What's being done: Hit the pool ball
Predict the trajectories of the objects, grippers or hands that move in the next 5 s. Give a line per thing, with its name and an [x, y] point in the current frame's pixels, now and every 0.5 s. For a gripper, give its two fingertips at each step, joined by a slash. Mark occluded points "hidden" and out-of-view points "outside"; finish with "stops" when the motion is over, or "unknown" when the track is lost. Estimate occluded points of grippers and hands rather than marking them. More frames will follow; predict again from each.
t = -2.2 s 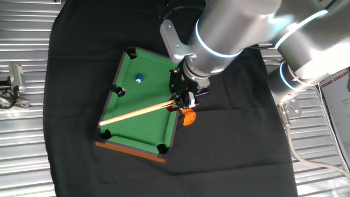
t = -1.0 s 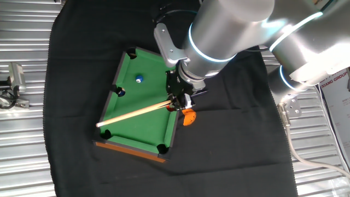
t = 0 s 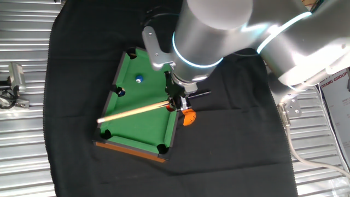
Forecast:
wooden pool cue with black handle: [154, 107] [153, 105] [153, 104] [152, 104] [152, 104] [152, 104] [151, 105] [149, 108] [148, 109] stops
gripper: [172, 104]/[171, 99] [173, 103]/[172, 99] [173, 103]/[172, 99] [172, 104]/[171, 99] [172, 103]/[171, 99] [172, 104]/[171, 99] [172, 104]/[171, 99] [169, 108]/[168, 104] [168, 109]/[167, 105] stops

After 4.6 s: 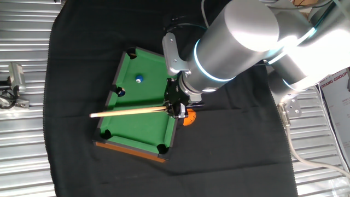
wooden pool cue with black handle: [147, 110] [146, 111] [144, 111] [140, 111] stops
gripper: [167, 111]/[166, 106] [166, 112]/[165, 108] [163, 112]/[162, 107] [160, 111]/[159, 107] stops

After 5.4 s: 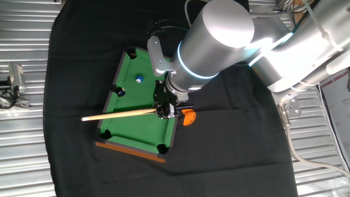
gripper: [157, 113]/[156, 108] [156, 113]/[154, 107] [153, 117]/[150, 105] [149, 117]/[146, 106] [144, 119]/[142, 108] [141, 120]/[139, 108] [140, 120]/[137, 108] [140, 119]/[137, 109] [139, 116]/[138, 112] [139, 116]/[138, 112] [142, 115]/[141, 111]

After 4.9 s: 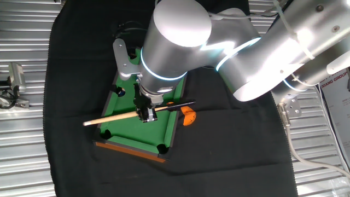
wooden pool cue with black handle: [139, 113] [144, 110] [149, 106] [153, 104] [160, 97] [166, 92] [173, 86] [177, 81] stops
gripper: [140, 115]/[139, 112] [147, 111]/[145, 107] [150, 109]/[149, 105] [156, 104]/[155, 101] [162, 99]/[160, 95] [167, 94]/[165, 91] [172, 88]/[171, 85] [177, 84]/[175, 80] [180, 82]/[179, 79] stops

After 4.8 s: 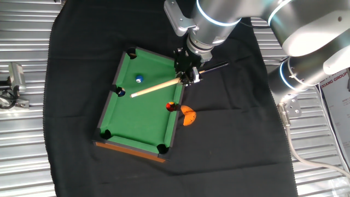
wooden pool cue with black handle: [179, 80] [180, 80] [179, 80] [180, 80] [180, 80] [179, 77] [178, 74] [177, 71] [175, 68] [174, 66] [173, 66]
gripper: [180, 82]/[178, 79] [180, 82]/[179, 79] [180, 82]/[178, 79] [180, 82]/[178, 79] [180, 82]/[178, 79] [179, 80]/[177, 77] [181, 75]/[179, 72] [178, 72]/[176, 69] [177, 69]/[175, 66] [175, 68]/[173, 65] [174, 68]/[172, 65]

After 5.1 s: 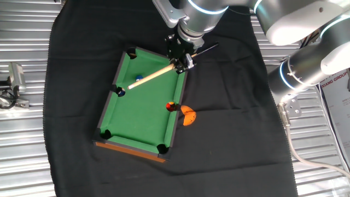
wooden pool cue with black handle: [173, 66] [173, 66] [173, 66] [173, 66] [173, 66] [172, 66] [172, 66] [172, 66] [171, 65] [170, 61] [169, 58]
gripper: [174, 68]/[172, 65] [173, 68]/[171, 65] [174, 68]/[172, 65] [173, 68]/[171, 65] [173, 68]/[172, 65] [173, 69]/[171, 65] [172, 69]/[171, 65] [173, 68]/[171, 65] [173, 68]/[171, 65] [171, 65]/[169, 62] [169, 61]/[167, 58]

